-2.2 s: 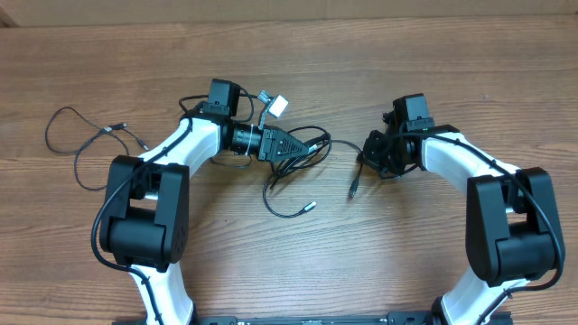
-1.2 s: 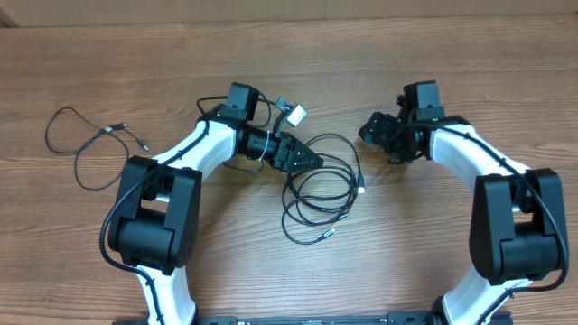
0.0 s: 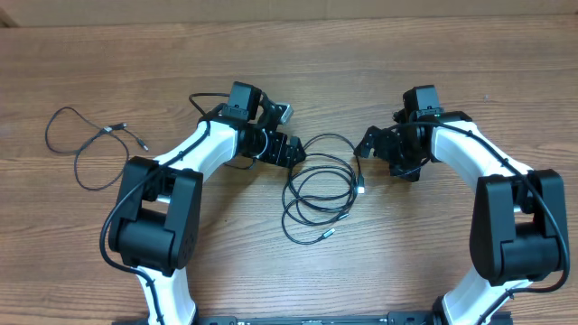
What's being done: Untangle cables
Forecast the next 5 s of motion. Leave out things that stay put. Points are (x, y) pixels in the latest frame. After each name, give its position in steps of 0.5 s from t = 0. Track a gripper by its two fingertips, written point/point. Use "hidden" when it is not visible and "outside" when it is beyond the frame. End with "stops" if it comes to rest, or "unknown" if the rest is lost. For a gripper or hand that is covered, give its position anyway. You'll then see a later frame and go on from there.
black cable with large USB plug: (325, 178) (325, 178) (325, 178) (325, 178) (325, 178) (325, 178) (325, 178) (325, 178) (317, 177) (305, 179) (305, 179)
coiled black cable with silver plugs: (317, 200) (317, 200) (317, 200) (317, 200) (317, 200) (317, 200) (317, 200) (317, 200) (301, 196) (278, 196) (278, 196)
robot's left gripper: (278, 151)/(305, 157) (275, 152)/(309, 159) (292, 167)/(330, 182) (289, 165)/(327, 180) (286, 164)/(325, 178) (286, 166)/(324, 179) (300, 179)/(300, 179) (299, 200)/(317, 206) (247, 189)/(264, 195) (247, 171)/(269, 174) (290, 198)/(309, 206)
robot's right gripper: (357, 154)/(390, 170) (357, 154)/(390, 170) (357, 154)/(390, 170) (357, 154)/(390, 170) (357, 154)/(390, 170) (357, 154)/(390, 170) (355, 131)/(386, 146) (352, 150)/(384, 167) (353, 161)/(385, 179) (349, 162)/(382, 180) (356, 164)/(391, 181)

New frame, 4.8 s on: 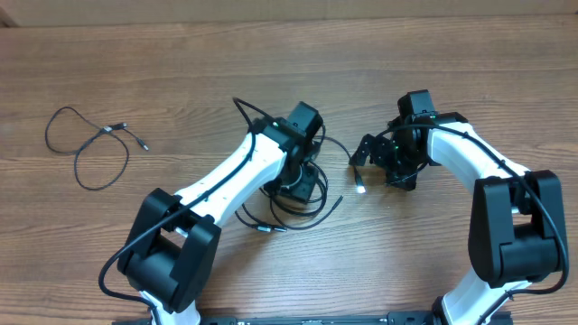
black cable with large USB plug: (305, 179) (305, 179) (305, 179) (305, 177) (303, 174) (303, 167) (307, 135) (290, 113) (273, 127) (263, 145) (261, 154)
coiled black cable with silver plugs: (278, 196) (278, 196) (278, 196) (278, 194) (277, 193) (273, 187) (272, 178) (274, 176) (277, 182) (280, 187) (281, 190)
robot's left gripper: (285, 190)/(305, 196) (298, 204)/(314, 215) (300, 207)/(308, 214) (302, 202)/(306, 205) (298, 194)/(298, 194) (306, 147)/(306, 147) (322, 92)/(322, 93) (263, 36)/(263, 36) (223, 37)/(223, 37) (245, 119)/(245, 119) (253, 149)/(253, 149)
robot's right gripper: (353, 164)/(386, 181) (358, 164)/(393, 180) (359, 164)/(393, 180) (359, 164)/(393, 180) (349, 160)/(381, 177) (322, 162)/(351, 179) (300, 161)/(333, 176) (304, 162)/(338, 176) stops

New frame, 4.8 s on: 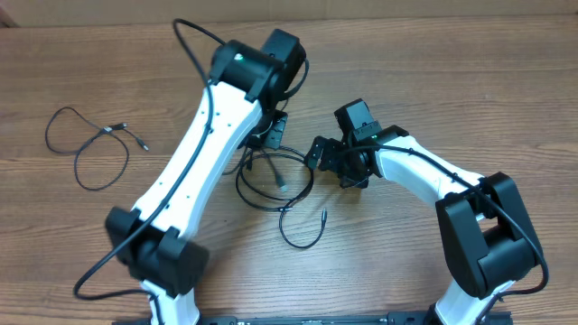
robot's left gripper: (249, 142)/(249, 142) (255, 159)/(256, 159) (230, 157)/(260, 164) (233, 162)/(265, 159) (247, 161)/(279, 154) (247, 144)/(272, 137) (242, 142)/(264, 137) (245, 152)/(264, 147) (249, 141)/(262, 137) (255, 138)/(255, 138) (257, 134)/(257, 134)

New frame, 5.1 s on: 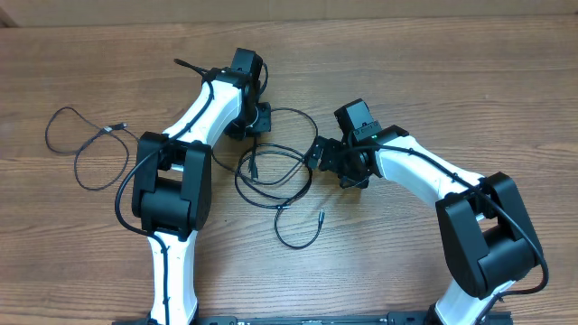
black cable with large USB plug: (265, 150) (265, 150) (265, 150) (266, 150) (267, 151) (267, 151) (268, 151) (271, 150) (273, 149) (276, 149) (278, 148)
robot's left gripper: (257, 133)/(257, 133) (257, 134)/(257, 134) (257, 134)/(257, 133) (255, 133)/(271, 131) (255, 132)/(273, 131) (259, 134)/(264, 134) (261, 134)/(261, 134) (261, 134)/(261, 134) (266, 142)/(267, 142) (262, 127)/(262, 127) (262, 122)/(262, 122)

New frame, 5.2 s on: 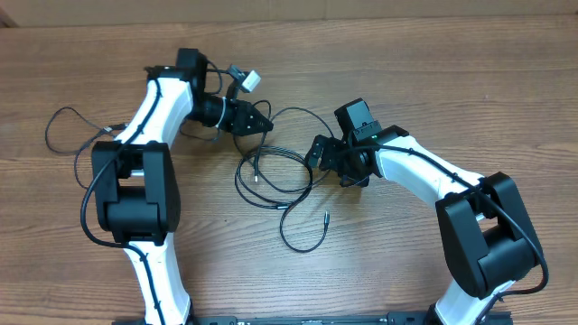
black cable with large USB plug: (279, 148) (279, 153) (280, 153) (281, 155) (281, 155) (281, 155) (281, 155) (279, 163) (225, 146) (139, 109) (105, 104)
robot's left gripper: (272, 126)/(272, 126) (277, 135)/(277, 135) (276, 135)/(276, 135) (274, 135)/(274, 135) (259, 136)/(269, 137) (272, 138)/(287, 141) (270, 136)/(284, 139) (277, 138)/(278, 139) (266, 110)/(266, 110) (150, 65)/(150, 65) (90, 109)/(105, 104)
robot's right gripper: (309, 160)/(343, 174) (303, 143)/(336, 156) (319, 138)/(351, 154) (351, 136)/(381, 159) stops

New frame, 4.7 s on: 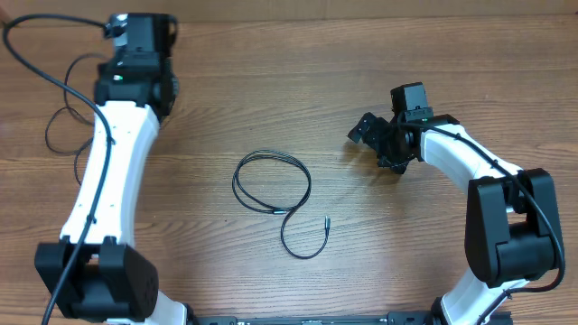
black cable with large USB plug: (104, 95) (106, 111) (108, 126) (108, 133) stops
coiled black cable with silver plugs: (279, 195) (279, 195) (279, 195) (279, 195) (279, 195) (279, 195) (279, 195) (277, 188) (279, 163) (286, 146) (301, 174)
robot's left gripper: (116, 79)/(116, 79) (93, 116)/(125, 105) (172, 141)/(201, 128) (247, 185)/(267, 183) (245, 158)/(270, 161) (245, 150)/(273, 152) (237, 150)/(265, 153) (228, 155)/(247, 157) (244, 147)/(245, 147) (253, 126)/(254, 126) (264, 152)/(265, 152)
robot's right gripper: (351, 137)/(381, 159) (351, 137)/(381, 159) (351, 136)/(381, 159) (351, 136)/(381, 158) (351, 136)/(381, 158) (351, 136)/(381, 158) (351, 136)/(381, 158) (351, 136)/(381, 158) (351, 136)/(381, 158) (351, 136)/(381, 158) (349, 151)/(379, 174)

